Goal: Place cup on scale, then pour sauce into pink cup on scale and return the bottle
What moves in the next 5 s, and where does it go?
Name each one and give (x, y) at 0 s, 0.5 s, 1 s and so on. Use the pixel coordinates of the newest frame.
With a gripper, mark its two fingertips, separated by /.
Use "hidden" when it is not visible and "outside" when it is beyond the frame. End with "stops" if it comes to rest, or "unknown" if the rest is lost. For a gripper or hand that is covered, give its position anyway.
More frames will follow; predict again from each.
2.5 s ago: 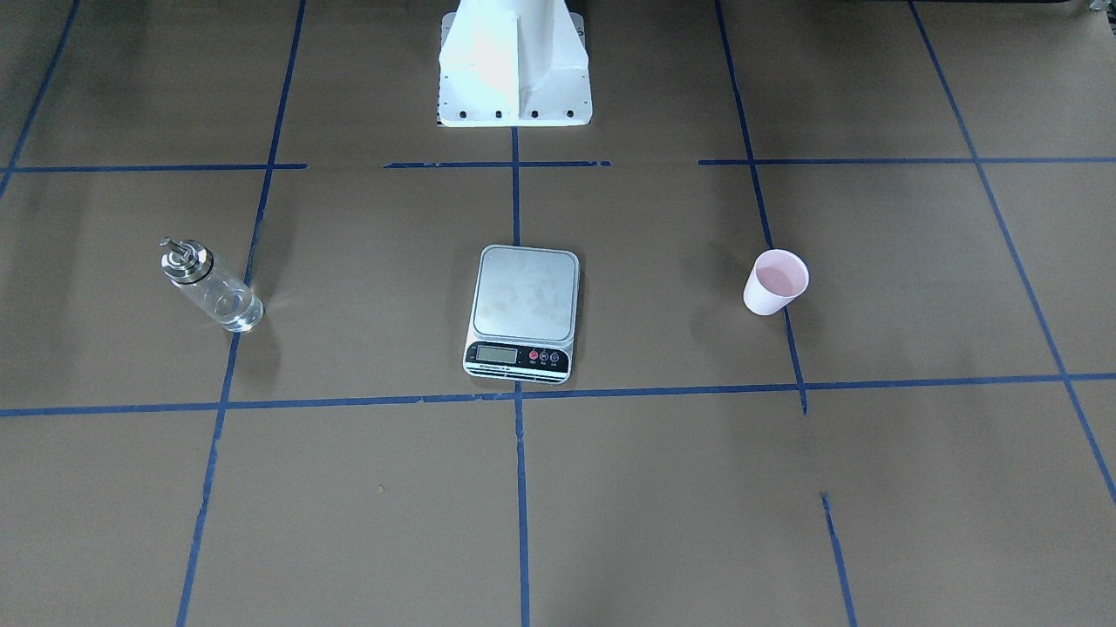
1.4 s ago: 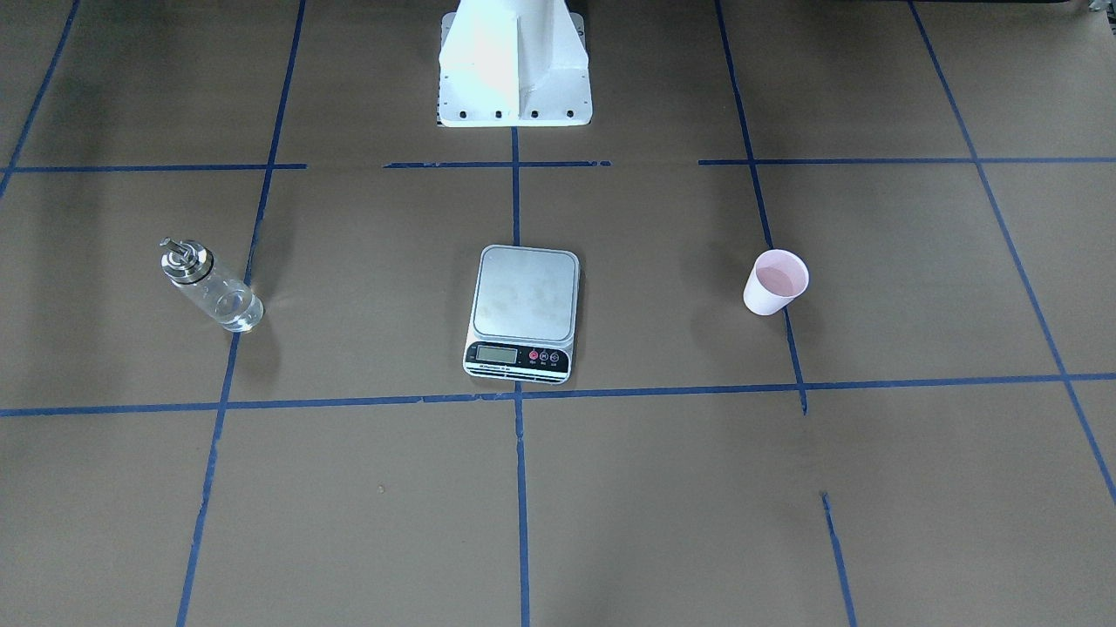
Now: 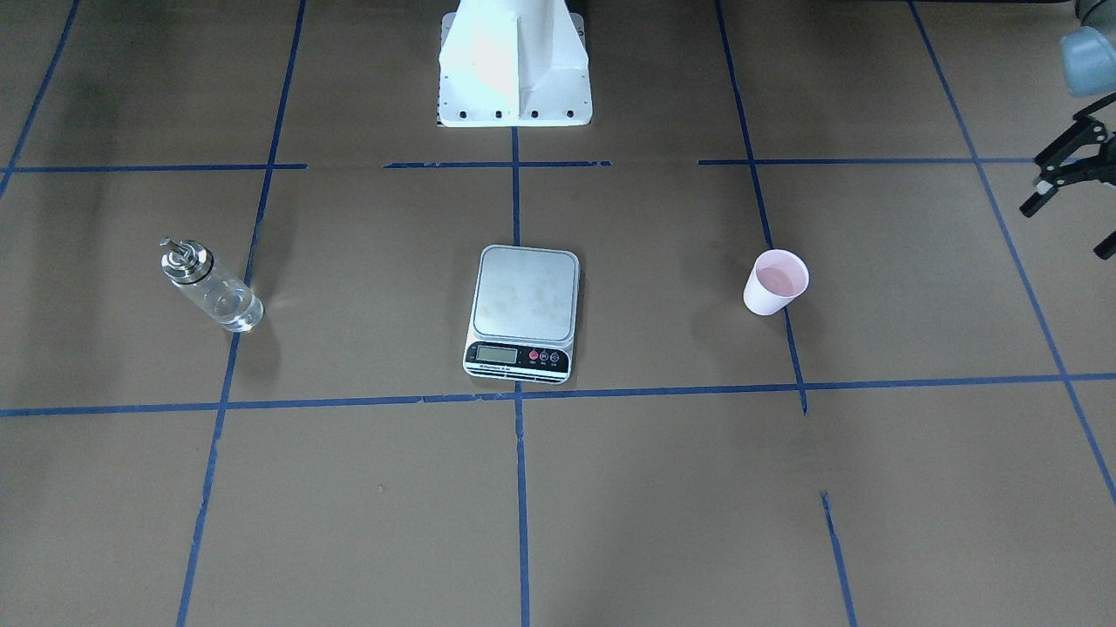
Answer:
pink cup: (774, 282) (774, 282) (774, 282) (774, 282) (775, 281) (775, 280) (740, 270) (676, 253) (612, 255) (548, 270) (527, 279)
robot's left gripper: (1114, 256)/(1044, 216) (920, 277)/(855, 256) (867, 279)/(818, 274) (829, 275)/(799, 272) (820, 277)/(797, 275) (809, 278)/(808, 278) (793, 267)/(792, 267) (692, 244)/(691, 244) (589, 253)/(588, 253) (559, 266)/(557, 266) (552, 273)/(551, 273)

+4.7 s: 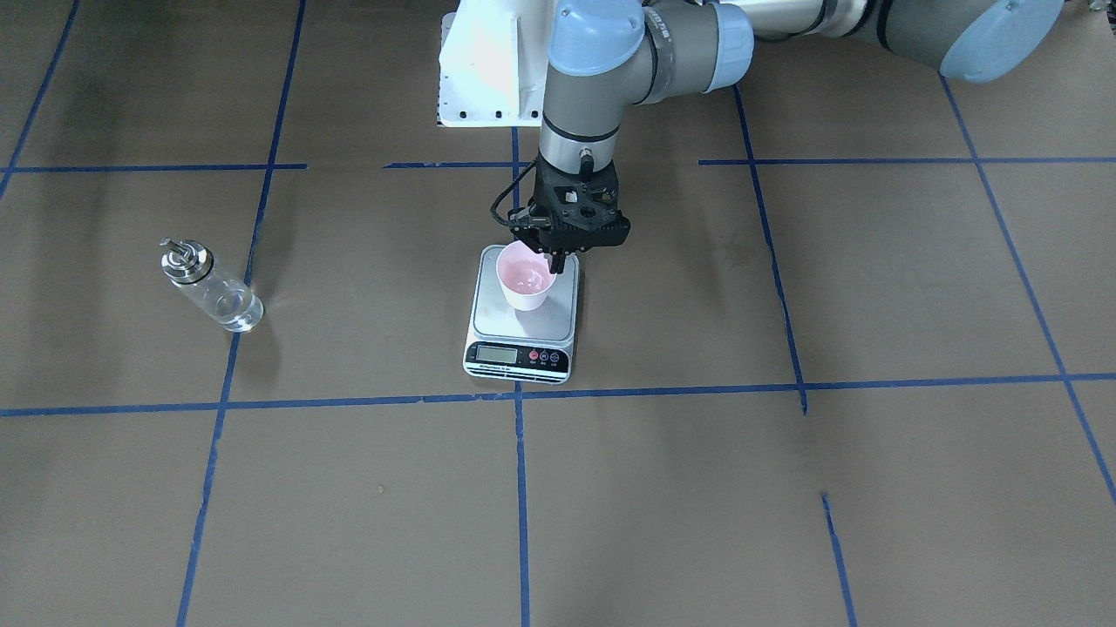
robot's left gripper: (555, 268)/(554, 268) (552, 275)/(551, 275) (560, 276)/(545, 276) (598, 260)/(532, 254) (754, 231)/(678, 212) (1091, 247)/(993, 227) outside outside stops
robot's right gripper: outside outside outside outside outside (54, 159)/outside (205, 149)/(130, 157) (236, 168)/(164, 173) (242, 238)/(177, 242) (243, 269)/(178, 272) (247, 275)/(181, 278)

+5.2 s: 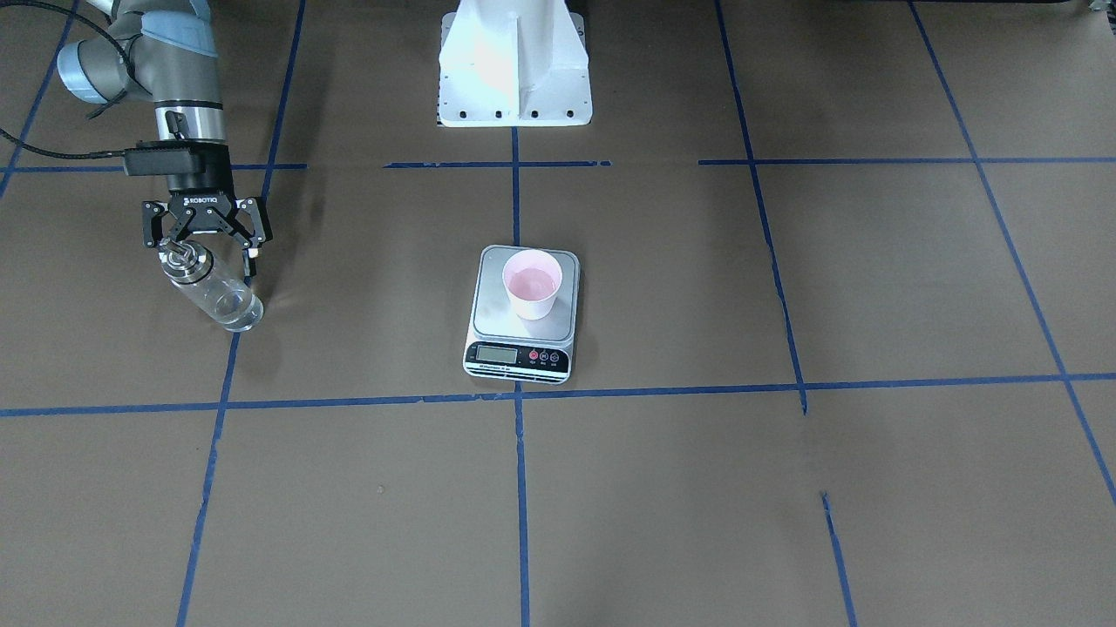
clear glass bottle with metal spout: (213, 287) (213, 287) (213, 287) (209, 287) (204, 285) (229, 278) (258, 270) (316, 274) (373, 279) (382, 281) (390, 283)
robot's right gripper: (247, 277)/(179, 280) (240, 284)/(171, 286) (239, 289)/(169, 292) (230, 297)/(166, 298) (221, 297)/(169, 298) (242, 282)/(186, 286) (282, 280)/(223, 285) (356, 290)/(302, 284) (429, 308)/(395, 295) (437, 315)/(418, 299) (424, 310)/(414, 291)

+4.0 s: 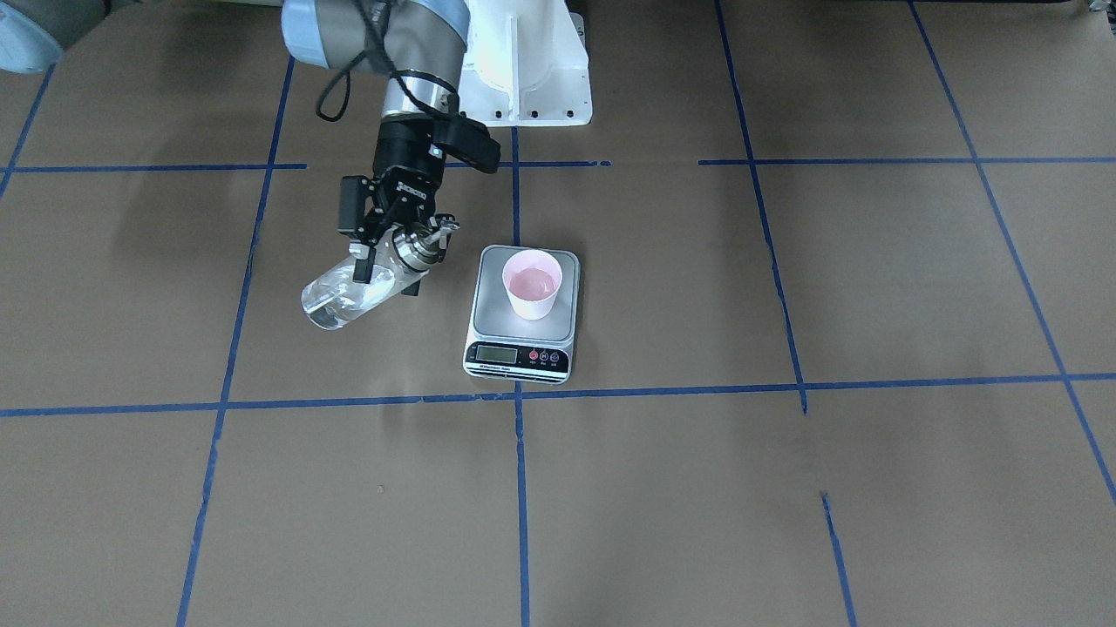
clear glass bottle with metal spout: (373, 279) (381, 281) (389, 283) (397, 286) stops
robot's right gripper: (428, 307)/(393, 295) (437, 316)/(418, 299) (424, 311)/(414, 291) (424, 305)/(421, 284) (425, 303)/(428, 281) stops

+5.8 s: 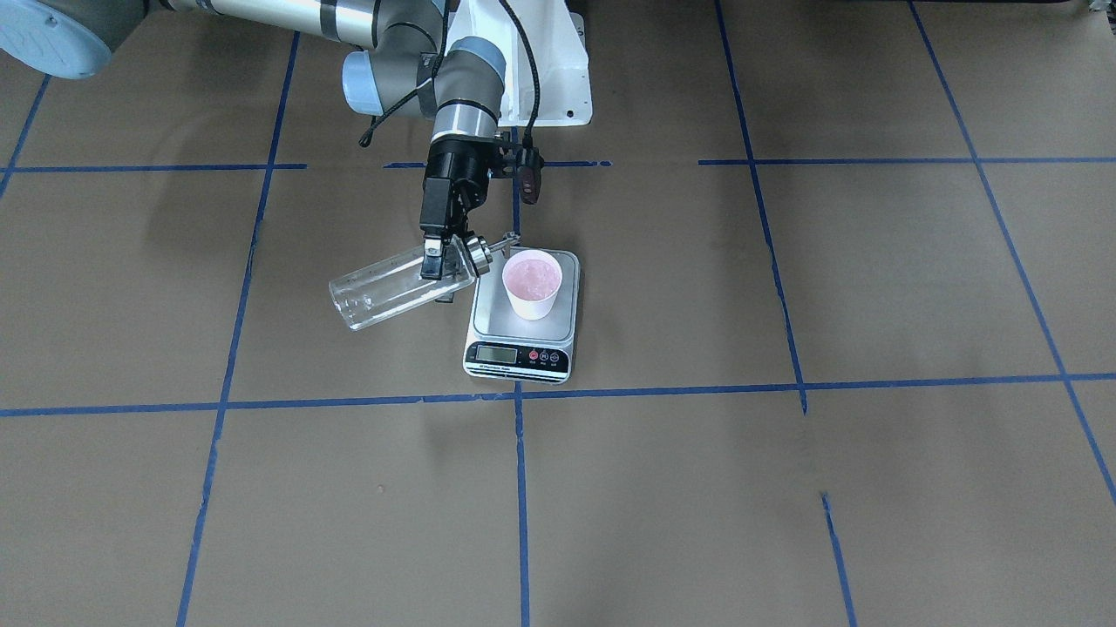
clear glass bottle with metal spout: (413, 284) (405, 278) (390, 271) (363, 265) (303, 265) (259, 267) (245, 273) (230, 279) stops
robot's right gripper: (440, 300)/(431, 278) (467, 292)/(437, 277) (444, 265)/(395, 257) (389, 276)/(331, 278) (311, 277)/(254, 279) (275, 281)/(222, 282) (242, 290)/(190, 289) (242, 296)/(192, 296) (243, 297)/(194, 297) stops

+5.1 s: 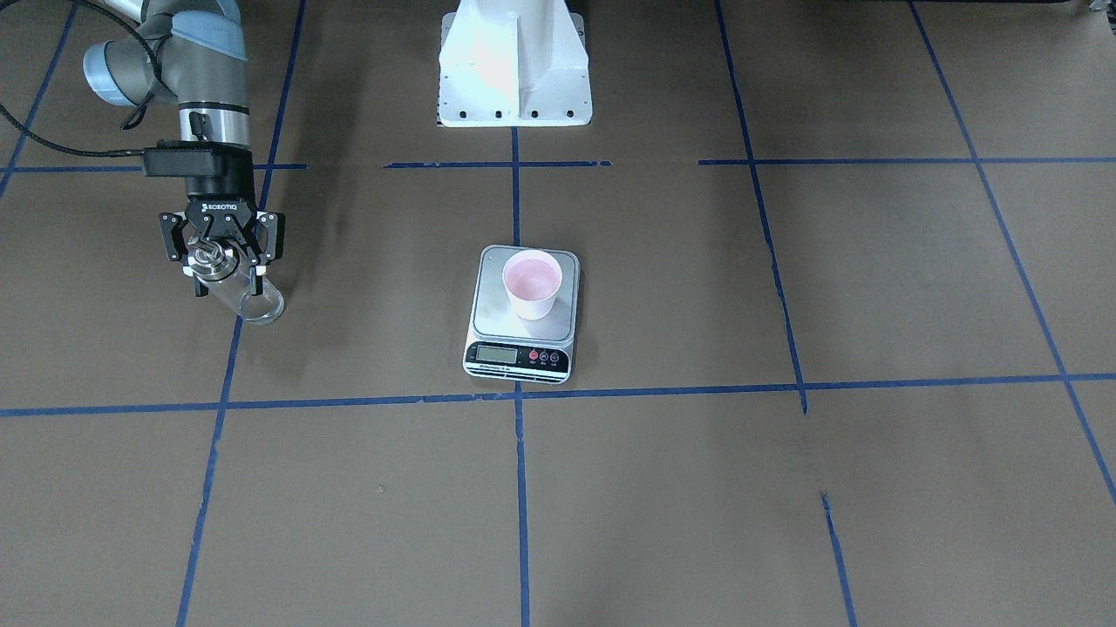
robot's right gripper: (252, 295)/(201, 296) (260, 289)/(189, 289) (265, 282)/(195, 283) (268, 270)/(200, 272) (265, 263)/(200, 265) (190, 256)/(117, 255) (49, 301)/outside outside outside outside outside

